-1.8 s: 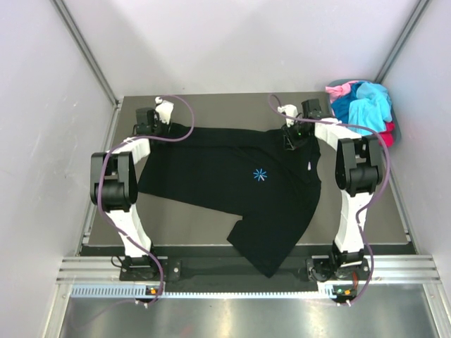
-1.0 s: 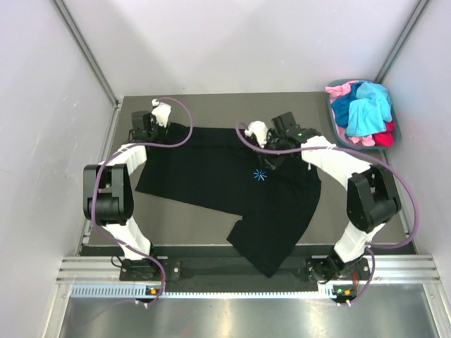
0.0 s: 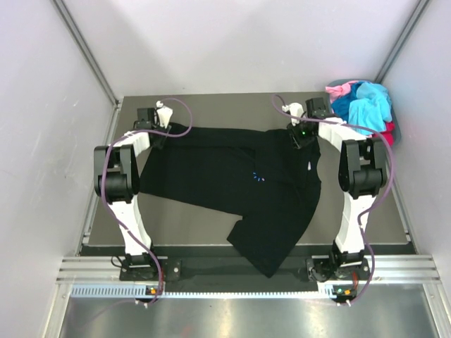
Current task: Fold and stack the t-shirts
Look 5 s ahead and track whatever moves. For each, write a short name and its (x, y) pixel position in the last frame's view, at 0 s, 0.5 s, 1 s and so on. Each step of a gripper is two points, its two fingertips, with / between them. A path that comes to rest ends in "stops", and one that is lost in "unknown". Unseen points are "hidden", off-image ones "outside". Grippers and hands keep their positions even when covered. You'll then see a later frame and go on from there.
robot's left gripper: (151, 139)/(161, 143) (158, 143)/(158, 143) (151, 153)/(157, 156) (155, 130)/(161, 132) (159, 138)/(166, 141) (161, 145)/(164, 146) (159, 148)/(159, 148) (153, 160)/(154, 161) (147, 132)/(156, 138) (156, 130)/(166, 133) (161, 136)/(161, 136)
robot's right gripper: (294, 146)/(298, 144) (297, 145)/(300, 143) (297, 145)/(301, 143) (297, 145)/(301, 143) (297, 145)/(301, 143) (297, 145)/(301, 143) (297, 145)/(301, 143) (297, 145)/(301, 143) (301, 146)/(305, 144) stops

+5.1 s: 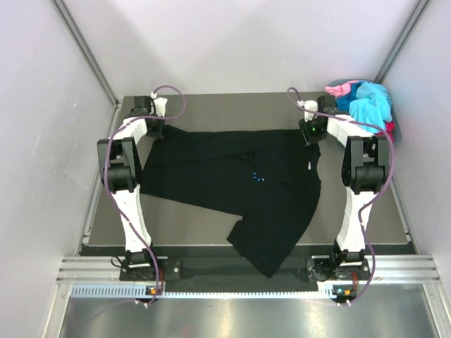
black t-shirt with blue star: (241, 184) (241, 184) (242, 180) (242, 168) (244, 159) stops
robot's left gripper: (161, 136)/(161, 136) (162, 135)/(162, 135) (161, 134)/(161, 134) (162, 123)/(162, 123) (162, 123)/(162, 123) (153, 122)/(158, 122) (161, 141)/(167, 142) (157, 165)/(164, 168) (151, 171)/(158, 173) (148, 172)/(155, 174) (147, 173)/(154, 175)
robot's right gripper: (305, 144)/(310, 142) (312, 138)/(318, 136) (311, 132)/(311, 132) (308, 120)/(308, 120) (300, 102)/(300, 102) (316, 103)/(325, 100) (317, 135)/(326, 129) (298, 214)/(299, 204) (296, 234)/(294, 224) (293, 238)/(289, 229) (294, 238)/(290, 229)

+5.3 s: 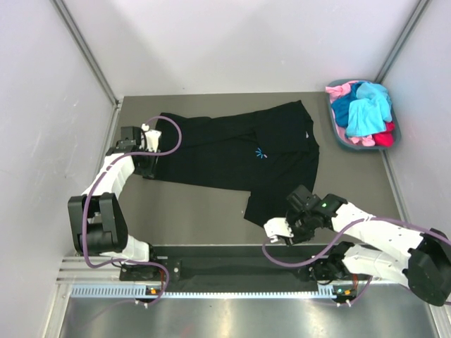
black t-shirt with blue star: (244, 159) (244, 159) (243, 158) (243, 156) (242, 155) (240, 148) (240, 140) (241, 137) (242, 137) (243, 142) (242, 145)
robot's left gripper: (146, 173)/(154, 175) (145, 173)/(153, 175) (143, 176)/(150, 178) (141, 176)/(149, 176) (145, 176)/(150, 176) (146, 174)/(146, 174) (144, 158)/(144, 158) (150, 139)/(150, 139) (159, 144)/(159, 144) (151, 138)/(151, 138) (151, 140)/(151, 140)
robot's right gripper: (296, 240)/(292, 231) (295, 243)/(291, 234) (293, 232)/(293, 232) (293, 205)/(293, 205) (296, 201)/(296, 201) (310, 185)/(310, 185) (319, 129)/(319, 129) (307, 116)/(307, 116) (317, 119)/(317, 119) (322, 148)/(322, 148) (317, 162)/(317, 162)

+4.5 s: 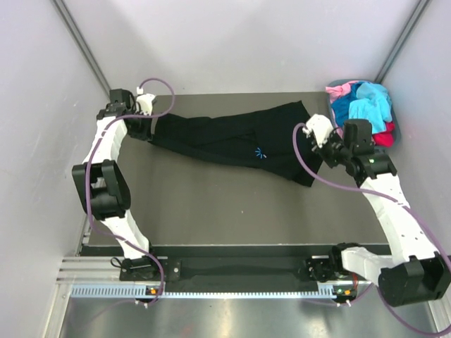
robot's left gripper: (151, 138)/(151, 138) (151, 139)/(151, 139) (154, 160)/(154, 160) (150, 157)/(150, 157) (151, 158)/(151, 158) (152, 172)/(152, 172) (151, 155)/(151, 155) (156, 145)/(156, 145) (155, 142)/(155, 142) (146, 141)/(166, 145) (157, 146)/(172, 150)
robot's right gripper: (322, 151)/(322, 151) (316, 163)/(316, 162) (314, 173)/(314, 173) (315, 175)/(315, 175) (311, 153)/(311, 153) (314, 153)/(314, 153) (317, 138)/(317, 138) (311, 111)/(311, 111) (309, 114)/(309, 114) stops

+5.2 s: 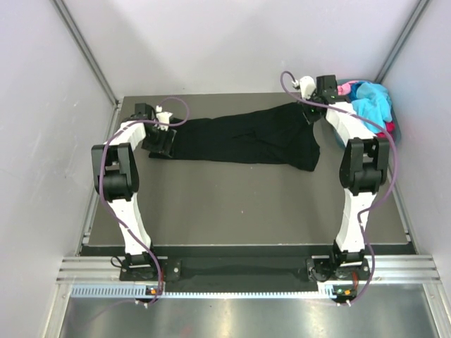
robot's left gripper: (157, 152)/(172, 156) (157, 153)/(173, 157) (157, 153)/(173, 157) (157, 153)/(173, 157) (156, 152)/(172, 157) (151, 154)/(167, 158) (147, 148)/(164, 152) (155, 152)/(171, 156) (156, 157)/(172, 161) stops
robot's right gripper: (307, 119)/(312, 116) (309, 154)/(314, 149) (308, 167)/(313, 162) (309, 171)/(312, 168) (317, 169)/(317, 169) (322, 165)/(322, 165) (327, 153)/(329, 151) (289, 140)/(291, 137) (285, 145)/(288, 142) stops

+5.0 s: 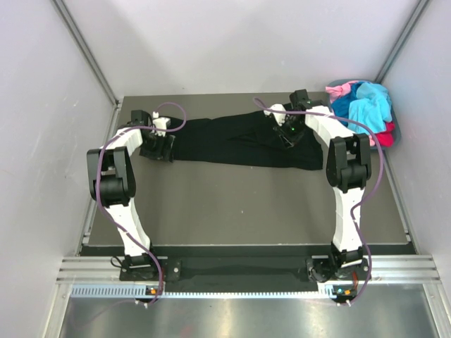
black t-shirt with blue star: (242, 139) (242, 139) (242, 139) (242, 139) (242, 139) (242, 139) (242, 139) (242, 139) (242, 139) (241, 140) (239, 151)
robot's left gripper: (156, 158)/(172, 162) (156, 158)/(172, 162) (156, 158)/(172, 162) (153, 160)/(172, 164) (155, 149)/(171, 157) (153, 155)/(161, 168) (154, 158)/(161, 171) (155, 157)/(160, 167) (152, 152)/(158, 162) (154, 157)/(155, 159) (154, 194)/(155, 195)
robot's right gripper: (285, 147)/(287, 145) (285, 150)/(286, 149) (282, 144)/(282, 143) (271, 112)/(275, 107) (292, 132)/(299, 124) (297, 148)/(305, 140) (296, 148)/(304, 141) (295, 150)/(303, 143) (294, 152)/(301, 145) (293, 153)/(301, 147) (302, 143)/(310, 137)

